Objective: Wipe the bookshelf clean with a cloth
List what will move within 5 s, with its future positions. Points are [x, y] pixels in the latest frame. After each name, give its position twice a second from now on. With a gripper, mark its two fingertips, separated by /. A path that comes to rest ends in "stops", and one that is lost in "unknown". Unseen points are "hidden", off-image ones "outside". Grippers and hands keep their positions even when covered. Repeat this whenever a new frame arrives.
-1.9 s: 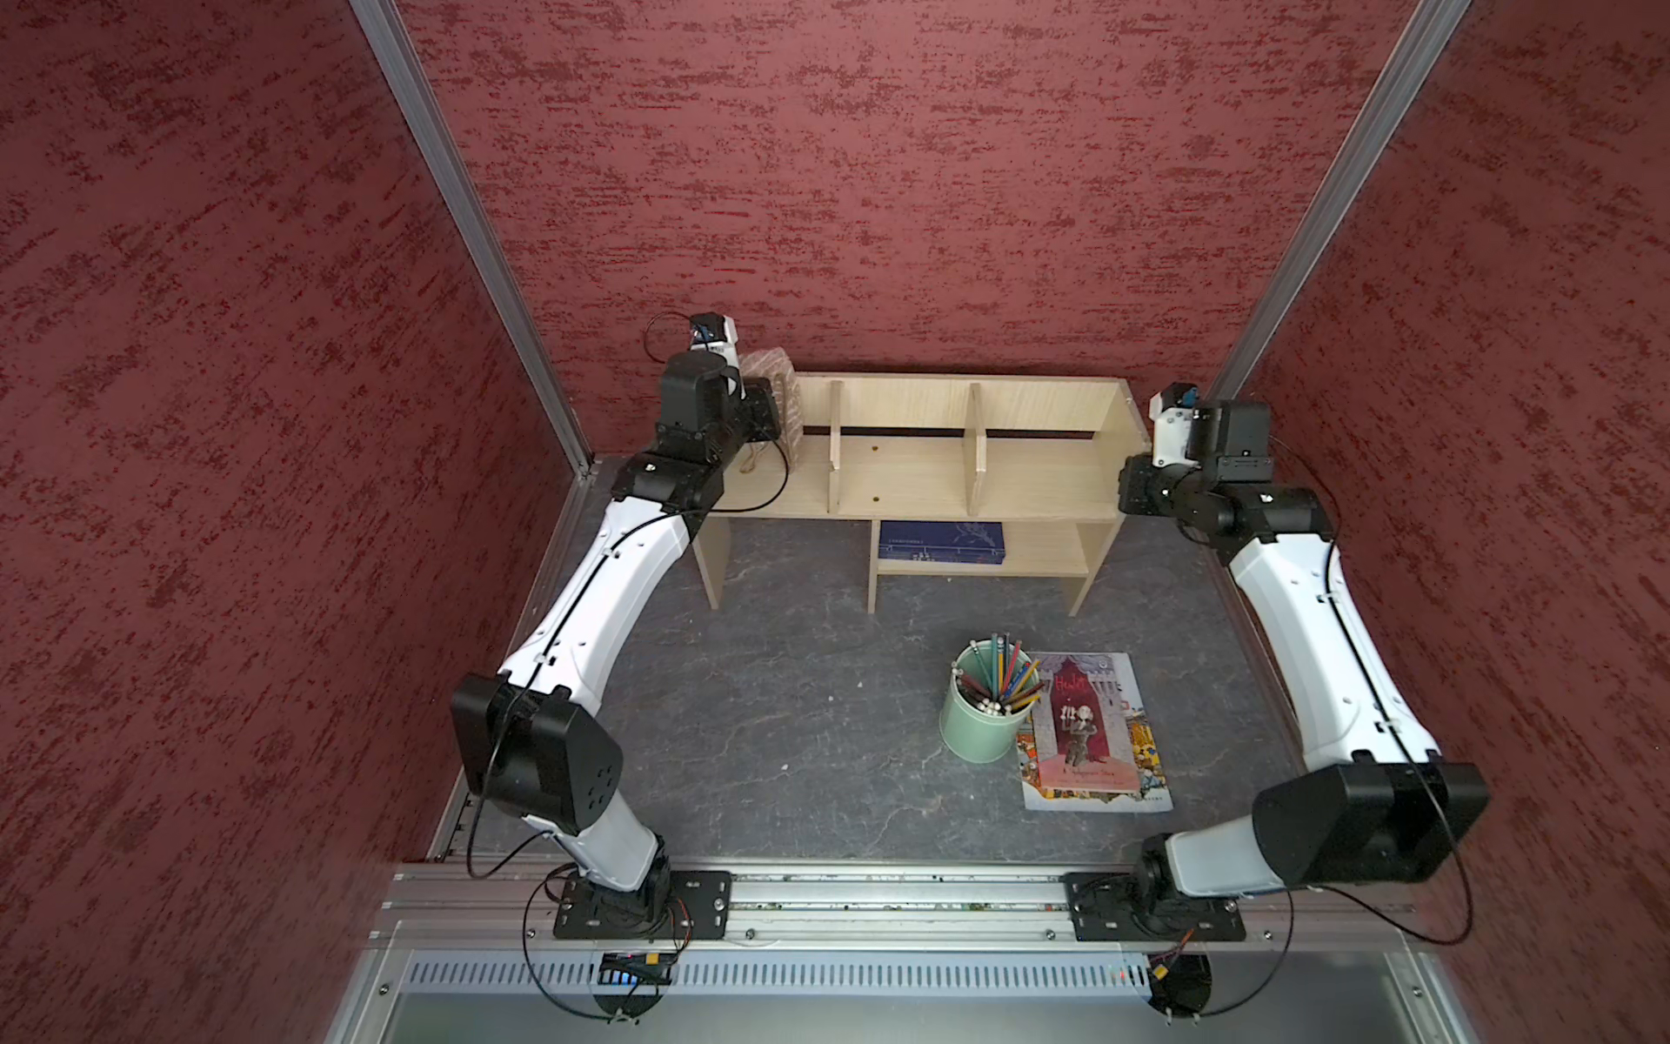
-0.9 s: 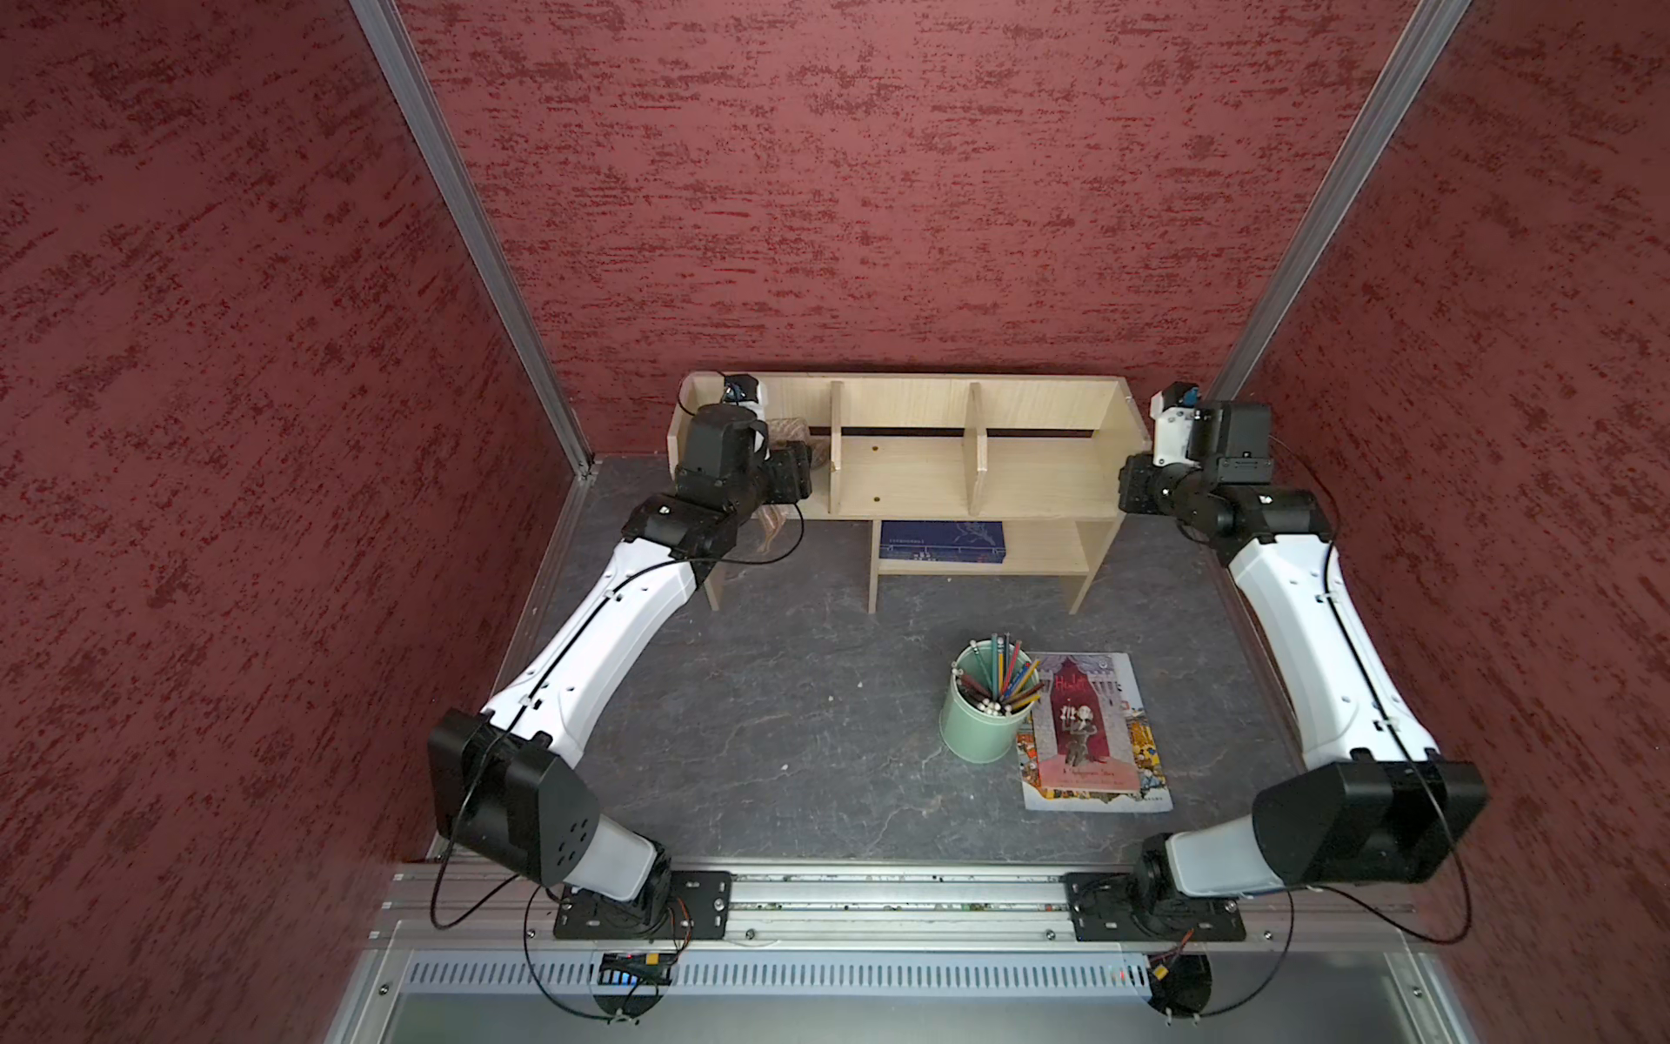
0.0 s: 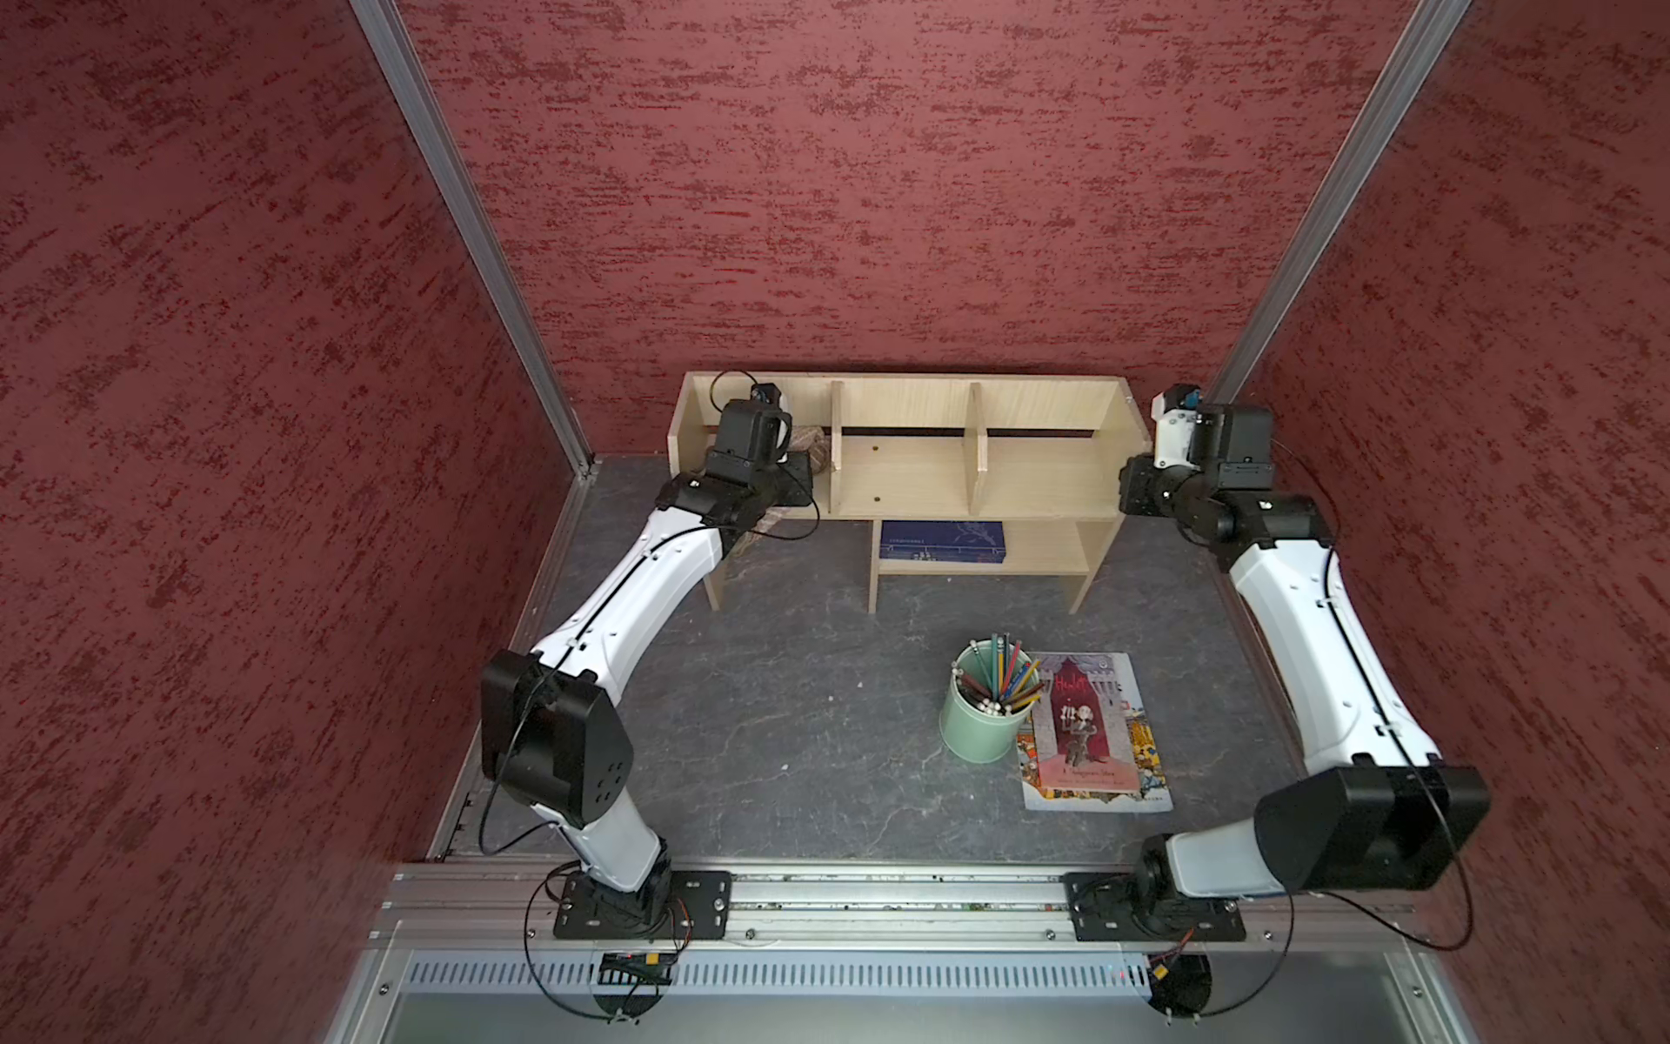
pink striped cloth: [796, 457] [824, 381] [759, 374] [706, 434] [751, 409] [833, 393] [791, 374] [740, 370] [803, 437] [778, 449] [794, 449]
robot's left gripper: [793, 467]/[795, 467] [828, 375]/[830, 375] [757, 358]/[760, 358] [686, 419]/[688, 419] [756, 375]/[758, 375] [862, 385]/[864, 386] [821, 359]/[823, 359] [725, 376]/[727, 375] [825, 452]/[827, 452] [754, 468]/[756, 467] [771, 478]/[773, 477]

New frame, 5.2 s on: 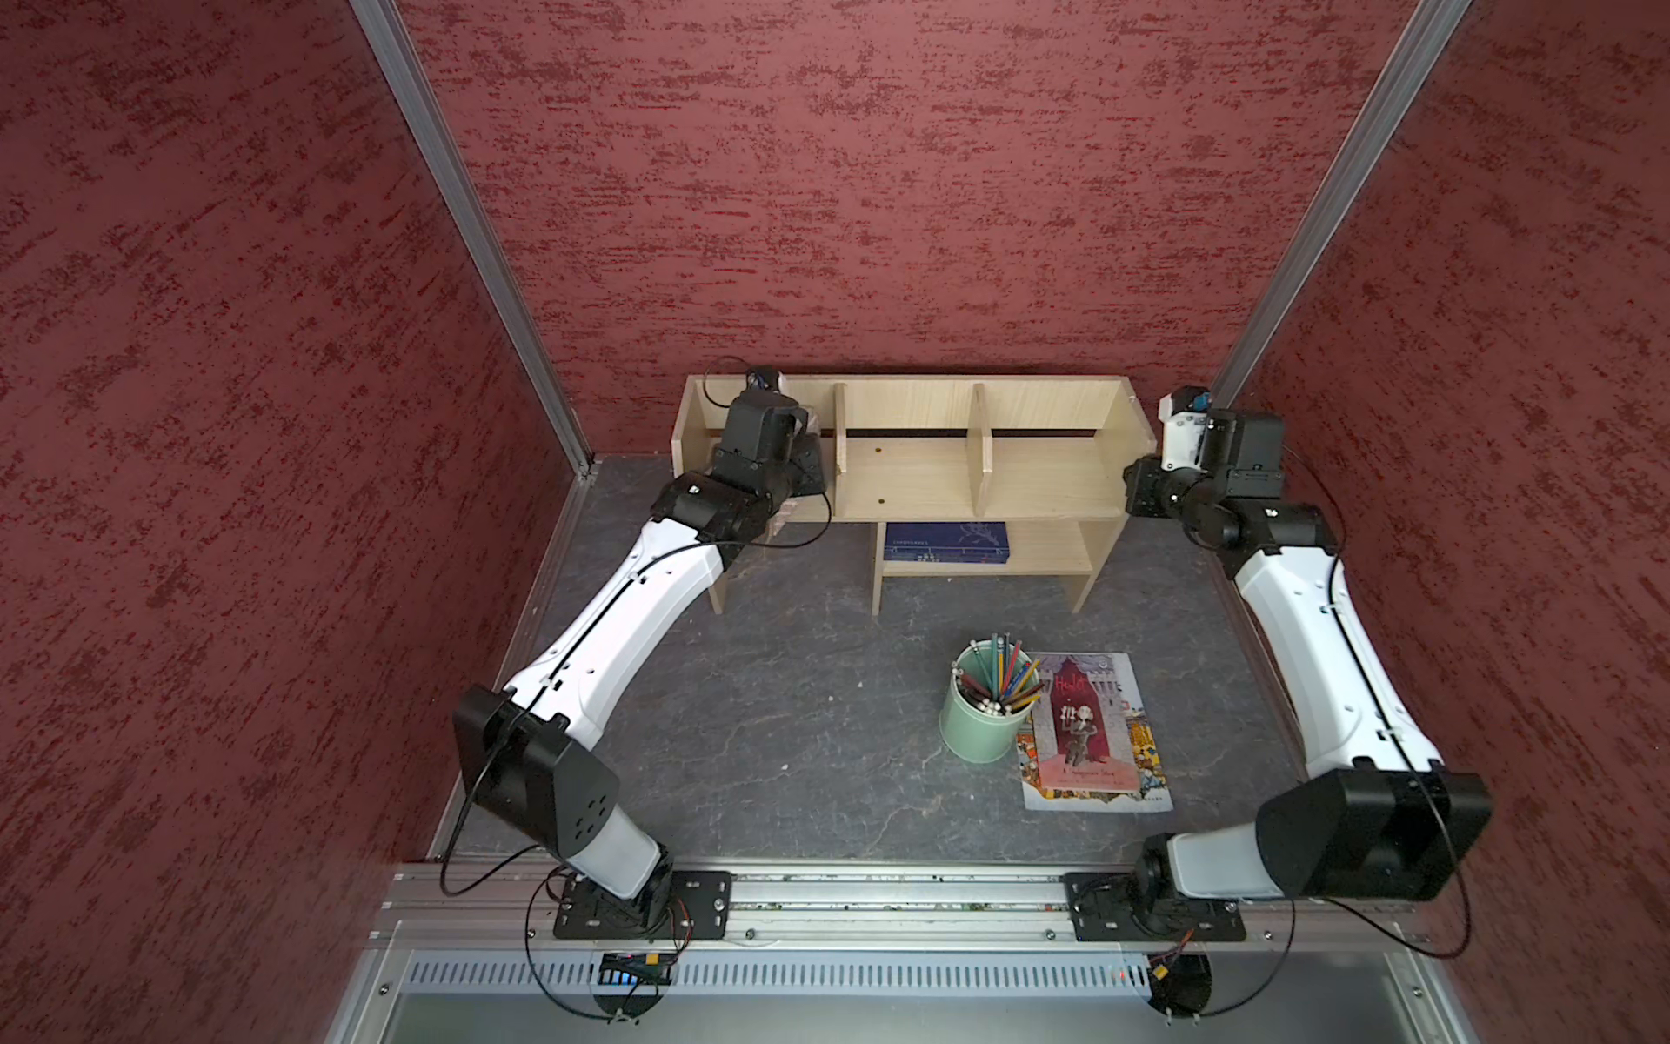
pink striped cloth: [801, 449] [916, 391] hidden hidden hidden hidden [922, 395] [901, 375] [928, 385] [972, 391] [969, 400]
robot's left gripper: [801, 450]/[803, 450] [954, 416]/[957, 417] [919, 455]/[921, 455] [936, 471]/[938, 472] [909, 464]/[911, 464] [917, 424]/[919, 424] [885, 380]/[887, 379] [862, 355]/[864, 355] [914, 368]/[916, 368] [973, 388]/[976, 388] [989, 398]/[991, 398]
robot's right gripper: [1127, 473]/[1139, 474] [1127, 473]/[1139, 474] [1127, 473]/[1139, 474] [1127, 473]/[1139, 474] [1127, 473]/[1139, 474] [1127, 473]/[1139, 474] [1127, 473]/[1139, 474] [1127, 473]/[1139, 474] [1127, 474]/[1139, 475] [1138, 460]/[1174, 467] [1080, 418]/[1128, 410]

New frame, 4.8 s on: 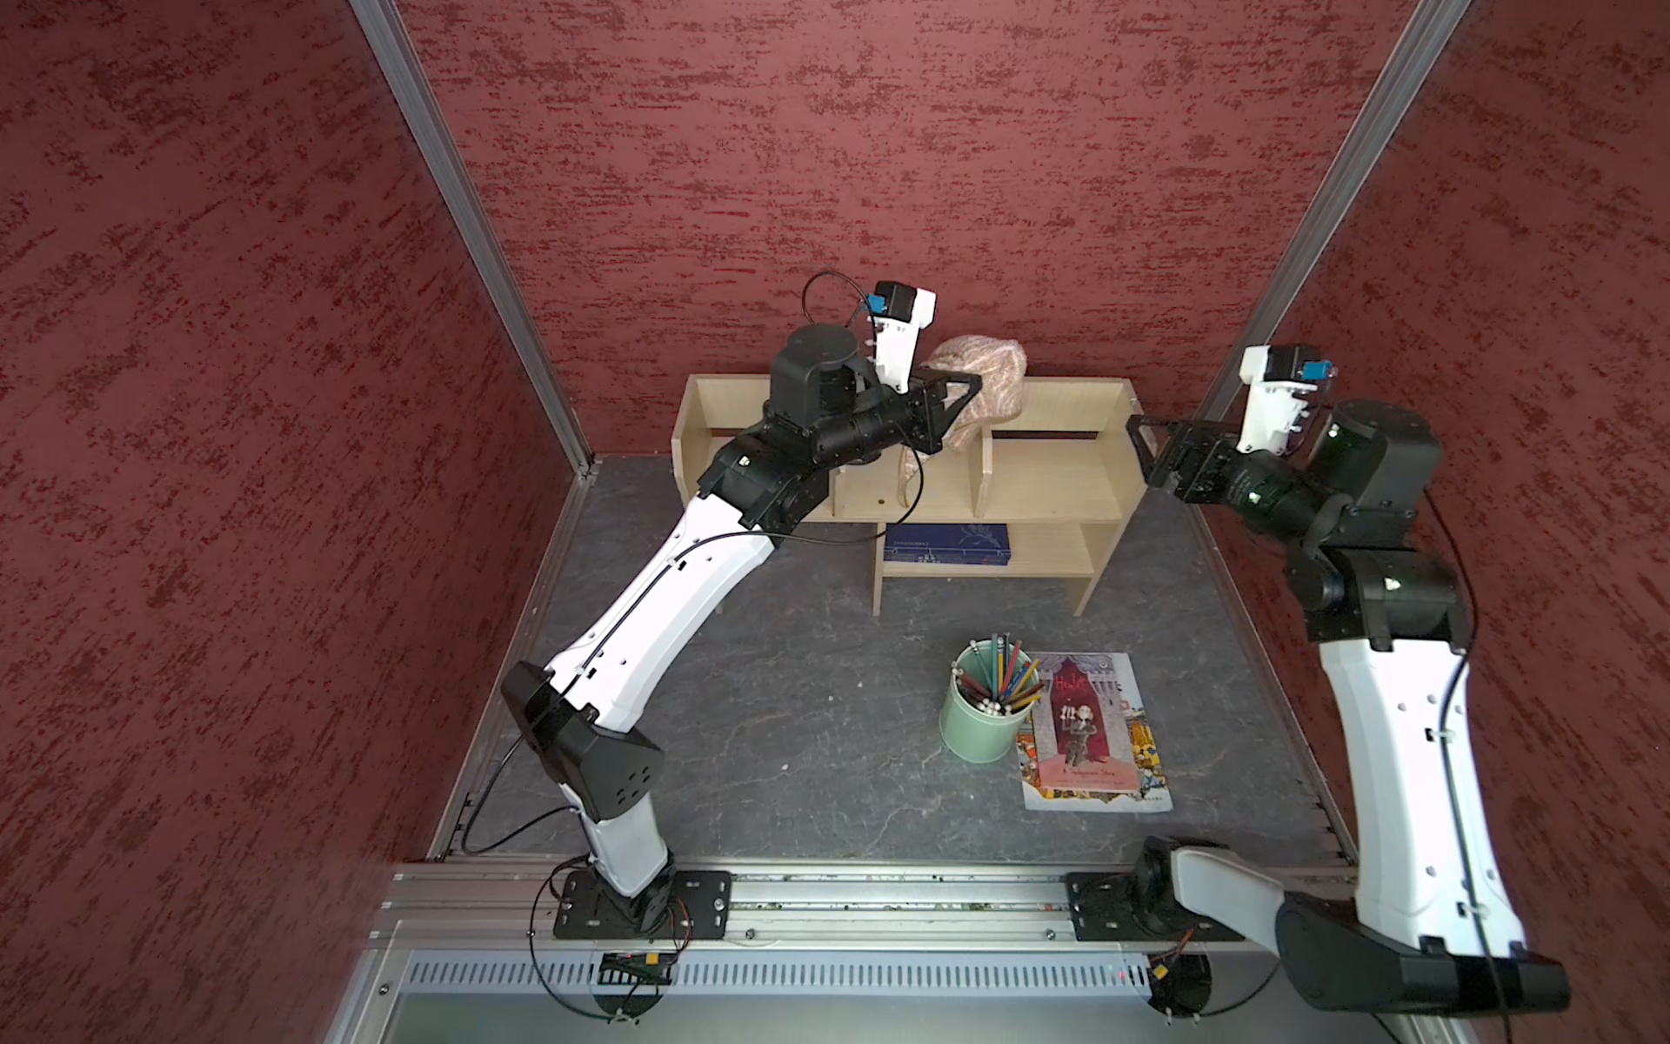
pink striped cloth: [968, 389] [970, 423] [967, 421] [957, 416] [951, 411] [955, 405] [1005, 376] [1051, 378] [1029, 376] [1052, 382] [1087, 381]
robot's left gripper: [975, 381]/[977, 381] [996, 420]/[997, 421] [980, 403]/[981, 404] [970, 406]/[971, 407] [962, 398]/[963, 398] [876, 376]/[903, 376] [636, 401]/[682, 378] [669, 444]/[699, 431] [685, 437]/[702, 433] stops
robot's right gripper: [1128, 422]/[1188, 427] [990, 439]/[1023, 418] [971, 457]/[1011, 440] [967, 434]/[1010, 416] [945, 440]/[967, 427] [973, 414]/[976, 414] [1033, 378]/[1036, 379] [1075, 381]/[1079, 383] [1017, 373]/[1020, 375] [1100, 390]/[1104, 392] [1116, 391]/[1119, 393]

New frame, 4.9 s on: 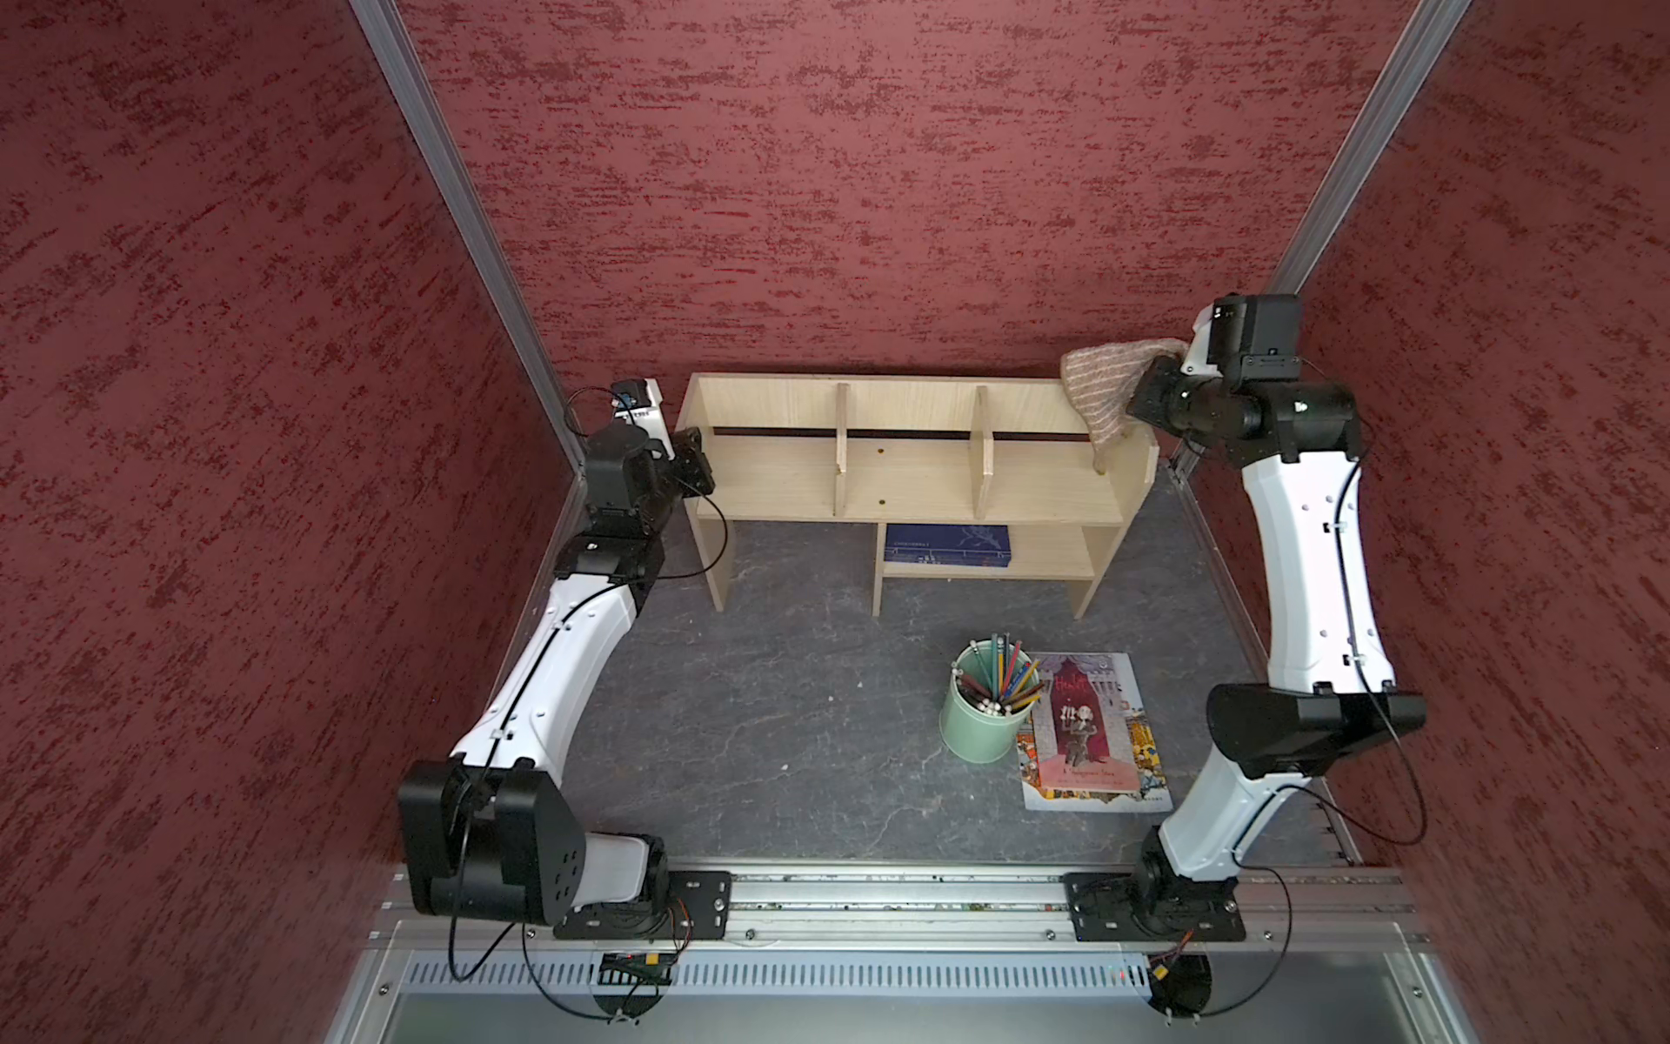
pink striped cloth: [1112, 384] [1020, 373] [1031, 412] [1092, 405] [1036, 387] [1025, 436] [1027, 446] [1025, 440] [1024, 469] [1002, 512] [937, 586]
robot's left gripper: [686, 435]/[700, 433] [689, 435]/[702, 434] [689, 435]/[701, 434] [690, 437]/[703, 436] [689, 438]/[701, 436] [688, 438]/[700, 437] [688, 439]/[699, 437] [687, 439]/[699, 438] [687, 439]/[699, 438] [665, 458]/[727, 441] [616, 503]/[687, 478]
robot's right gripper: [1142, 395]/[1146, 397] [1038, 379]/[1041, 380] [1035, 433]/[1038, 434] [1158, 418]/[1163, 419] [1041, 395]/[1045, 396] [1025, 485]/[1029, 486] [1072, 432]/[1077, 433] [1006, 466]/[1010, 466] [1121, 491]/[1126, 492] [914, 556]/[918, 554] [831, 670]/[837, 668]

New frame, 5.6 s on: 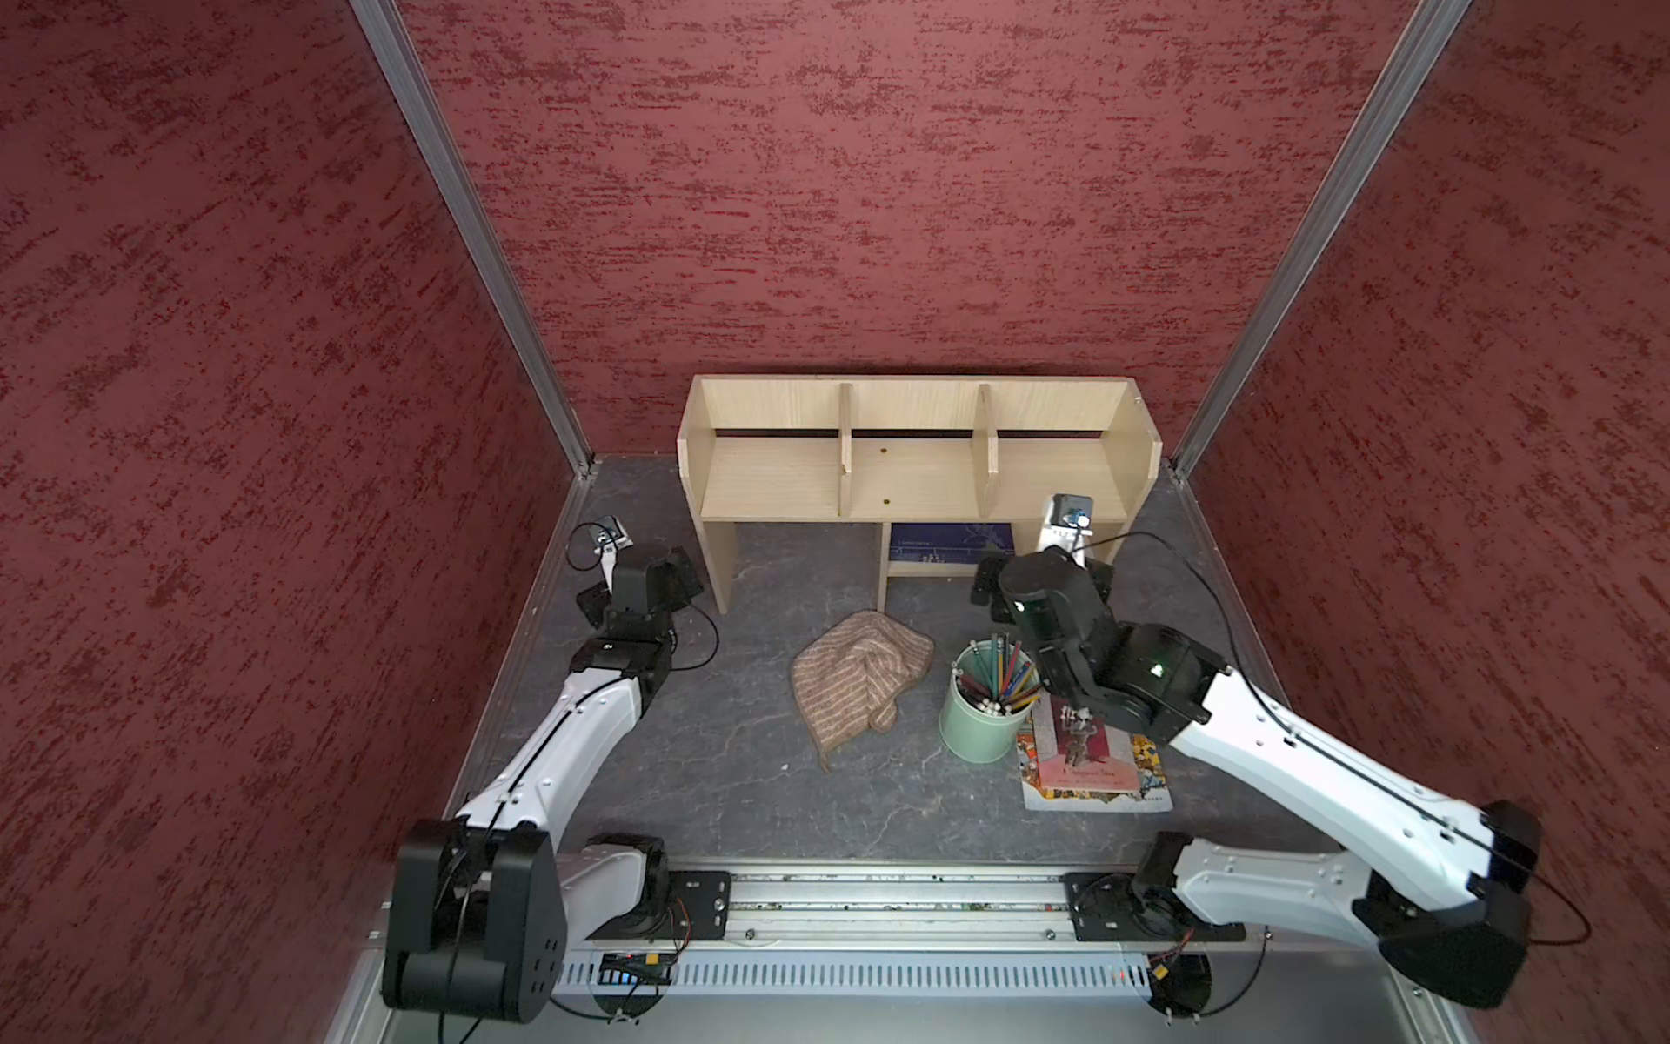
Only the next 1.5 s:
robot's left gripper: [605, 584]/[669, 556] [615, 604]/[676, 583] [639, 588]/[701, 578] [641, 587]/[703, 578]
robot's right gripper: [982, 552]/[1060, 559] [1127, 592]/[1195, 622] [1074, 591]/[1136, 600] [1067, 582]/[1129, 587]

